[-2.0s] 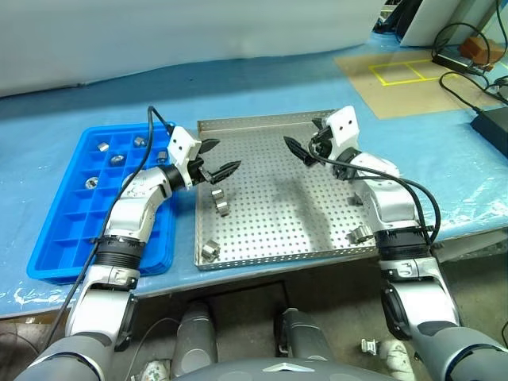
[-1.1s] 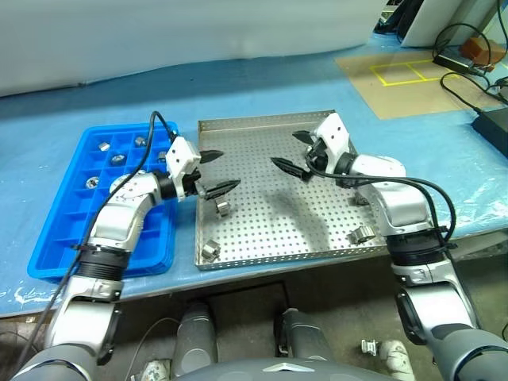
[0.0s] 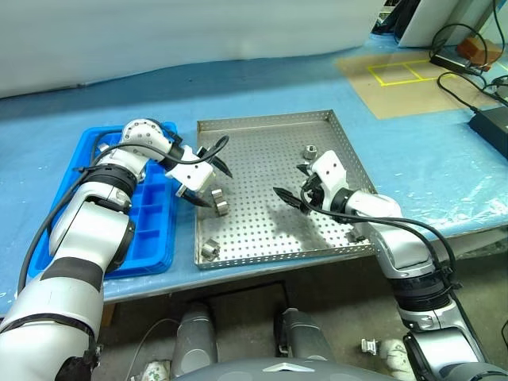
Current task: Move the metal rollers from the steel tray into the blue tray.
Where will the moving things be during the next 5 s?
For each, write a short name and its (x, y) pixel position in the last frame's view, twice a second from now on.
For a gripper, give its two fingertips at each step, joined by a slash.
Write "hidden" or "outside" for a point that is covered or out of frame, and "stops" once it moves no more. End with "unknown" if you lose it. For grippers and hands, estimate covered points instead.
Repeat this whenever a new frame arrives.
metal roller: (222, 208) (222, 207) (223, 206) (223, 205) (230, 200) (260, 146) (268, 141) (272, 144) (273, 144) (271, 150) (270, 146)
metal roller: (217, 194) (217, 194) hidden hidden hidden hidden (261, 160) hidden hidden hidden hidden
left gripper: (233, 178)/(212, 206) (233, 183)/(214, 213) (232, 190)/(217, 213) (230, 197)/(219, 214) (238, 194)/(228, 208) (266, 139)/(270, 154) (269, 134)/(278, 144) (275, 137)/(281, 147) (276, 137)/(281, 147) (275, 144)/(279, 152) (272, 139)/(279, 148)
right gripper: (297, 166)/(273, 187) (297, 166)/(273, 187) (298, 167)/(273, 188) (299, 169)/(274, 189) (297, 170)/(272, 190) (289, 166)/(265, 187) (274, 144)/(250, 166) (266, 149)/(251, 165) (265, 151)/(252, 164) (265, 156)/(257, 167) (272, 150)/(263, 163)

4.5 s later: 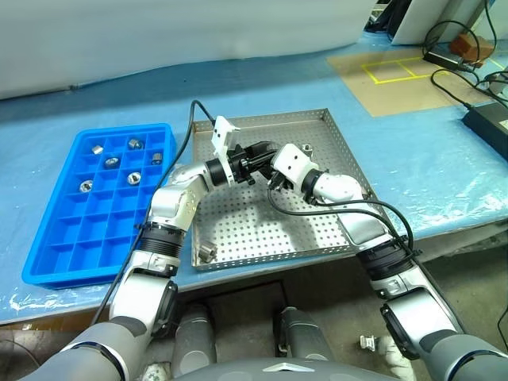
metal roller: (271, 150) (270, 146) (270, 142) (263, 139) (258, 166) (259, 174) (261, 174) (260, 175) (247, 165) (168, 161) (102, 182)
metal roller: hidden hidden hidden (289, 158) (297, 167) (298, 182) (298, 189) (294, 187) (280, 184) (273, 183) (273, 183)
metal roller: (207, 252) (208, 252) (208, 252) (208, 252) (208, 251) (207, 251) (208, 251) (207, 251) (206, 252) (210, 251) (221, 247)
perforated steel tray: (279, 189) (279, 189) (280, 189) (279, 189) (279, 189) (278, 189) (279, 189) (278, 189) (277, 189) (283, 189) (302, 190)
left gripper: (275, 144)/(279, 152) (272, 139)/(279, 148) (270, 135)/(279, 143) (263, 132)/(274, 141) (262, 159)/(269, 171) (264, 166)/(271, 179) (265, 167)/(272, 179) (265, 167)/(272, 180) (252, 157)/(259, 170) (168, 151)/(180, 164) (101, 174)/(114, 180)
right gripper: (265, 156)/(257, 167) (272, 150)/(263, 163) (278, 144)/(269, 159) (285, 148)/(275, 162) (294, 161)/(281, 171) (295, 175)/(282, 183) (292, 172)/(278, 183) (285, 164)/(271, 174) (285, 155)/(271, 164) (248, 137)/(234, 149) (218, 141)/(207, 156)

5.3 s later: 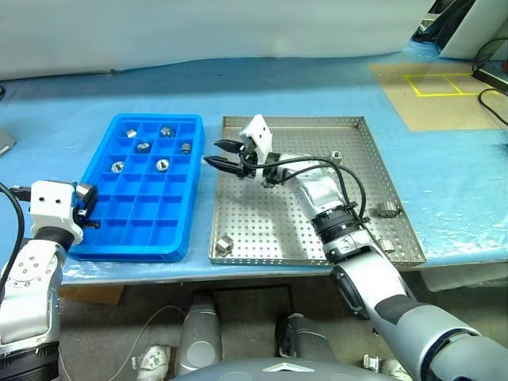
metal roller: (84, 192) (95, 207) hidden (75, 221) hidden hidden hidden hidden hidden hidden (63, 231)
metal roller: (268, 180) (248, 176) (228, 171) (209, 172) (206, 172) (210, 171) (210, 171) (212, 170) (208, 173) (202, 177) (199, 179)
metal roller: (225, 245) (223, 245) (223, 245) (212, 248) (209, 247) (212, 246) (213, 246) (215, 246) (211, 248) (207, 249) (204, 251)
perforated steel tray: (306, 190) (305, 190) (305, 190) (288, 189) (284, 188) (288, 188) (289, 188) (292, 188) (287, 188) (281, 188) (276, 188)
left gripper: (83, 187)/(95, 188) (89, 199)/(110, 195) (156, 164)/(181, 178) (202, 155)/(222, 176) (188, 153)/(209, 174) (173, 150)/(196, 170) (172, 149)/(195, 169) (191, 143)/(211, 166) (205, 154)/(212, 176) (206, 166)/(204, 187) (203, 169)/(201, 189)
right gripper: (214, 143)/(203, 158) (225, 142)/(214, 157) (233, 143)/(221, 157) (256, 153)/(243, 165) (249, 148)/(230, 167) (233, 152)/(212, 173) (221, 158)/(205, 179) (237, 161)/(223, 185) (264, 169)/(247, 193) (276, 176)/(256, 197) (277, 178)/(256, 199)

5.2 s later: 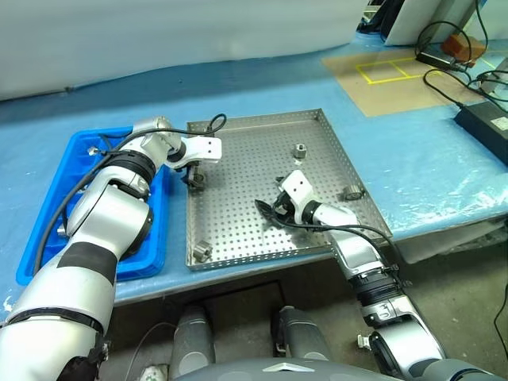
metal roller: (63, 231) (60, 234) (59, 237) hidden hidden hidden hidden hidden hidden (75, 221) (63, 232)
metal roller: (198, 180) (194, 181) (195, 179) (205, 165) (191, 146) (128, 169) (127, 178) (135, 180) hidden (104, 195) (93, 204)
metal roller: (202, 252) (200, 253) (200, 254) (205, 253) (210, 250) (222, 245) (225, 244) (226, 243) (223, 244) (206, 247) (200, 250)
perforated steel tray: (273, 188) (270, 189) (270, 190) (277, 190) (286, 189) (304, 190) (309, 190) (310, 190) (306, 190) (282, 187) (271, 187)
left gripper: (202, 171)/(199, 189) (197, 173)/(197, 189) (199, 171)/(199, 186) (213, 159)/(215, 173) (195, 138)/(203, 151) (127, 162)/(141, 167) (124, 172)/(139, 174) (129, 176)/(148, 174) (167, 145)/(187, 160) (237, 183)/(244, 206) (264, 175)/(269, 198)
right gripper: (275, 179)/(255, 200) (274, 180)/(253, 202) (273, 180)/(252, 201) (266, 167)/(247, 191) (235, 138)/(220, 170) (209, 143)/(197, 179) (208, 146)/(199, 182) (214, 145)/(203, 180) (237, 135)/(225, 167) (294, 152)/(275, 179) (318, 158)/(293, 183)

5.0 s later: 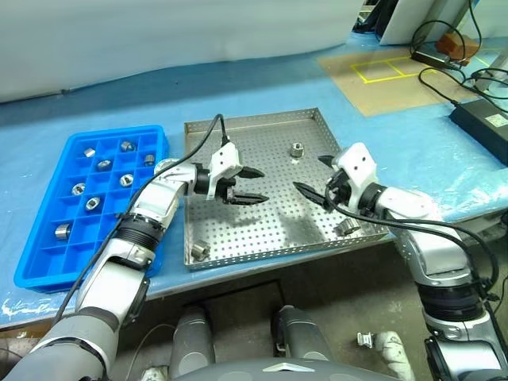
metal roller: (93, 204) (94, 203) (92, 205) (94, 205) hidden hidden hidden hidden hidden (87, 213) hidden
metal roller: (200, 250) (201, 250) (200, 250) (202, 251) (201, 252) (199, 253) (202, 252) (202, 252) (202, 252) (194, 248) (181, 236)
perforated steel tray: (271, 187) (271, 187) (270, 187) (271, 187) (269, 187) (266, 187) (269, 187) (269, 187) (269, 187) (263, 188) (256, 187)
left gripper: (264, 175)/(269, 198) (268, 186)/(271, 210) (264, 167)/(271, 190) (280, 175)/(287, 201) (256, 175)/(261, 201) (233, 175)/(235, 201) (216, 192)/(212, 220) (214, 221)/(202, 249) (214, 234)/(199, 262) (214, 229)/(196, 256) (196, 216)/(188, 243)
right gripper: (318, 158)/(293, 183) (341, 154)/(312, 175) (350, 163)/(319, 183) (348, 164)/(317, 183) (343, 160)/(312, 179) (337, 156)/(307, 175) (328, 158)/(299, 177) (325, 163)/(297, 182) (325, 167)/(297, 187) stops

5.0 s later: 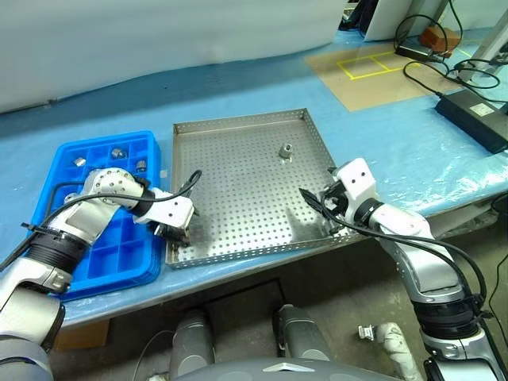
metal roller: (181, 236) (187, 196) (194, 157) (201, 129) (210, 126) (217, 125) (215, 125) (224, 125) (219, 125) (220, 125) hidden
perforated steel tray: (256, 187) (258, 186) (260, 186) (264, 185) (272, 185) (279, 186) (276, 186) (285, 187) (281, 186) (280, 186) (274, 186)
left gripper: (196, 216)/(188, 243) (197, 169)/(198, 190) (198, 122)/(207, 138) (181, 89)/(195, 99) (152, 108)/(170, 115) (156, 127)/(176, 134) (163, 129)/(187, 137) (164, 133)/(187, 143) (178, 133)/(199, 144) (194, 136)/(218, 147) (221, 132)/(246, 144)
right gripper: (328, 169)/(299, 188) (320, 165)/(292, 184) (313, 162)/(285, 180) (306, 156)/(279, 174) (282, 121)/(254, 137) (243, 141)/(224, 167) (234, 166)/(232, 173) (302, 152)/(294, 156) (315, 140)/(306, 141) (327, 141)/(316, 144) (341, 140)/(320, 141)

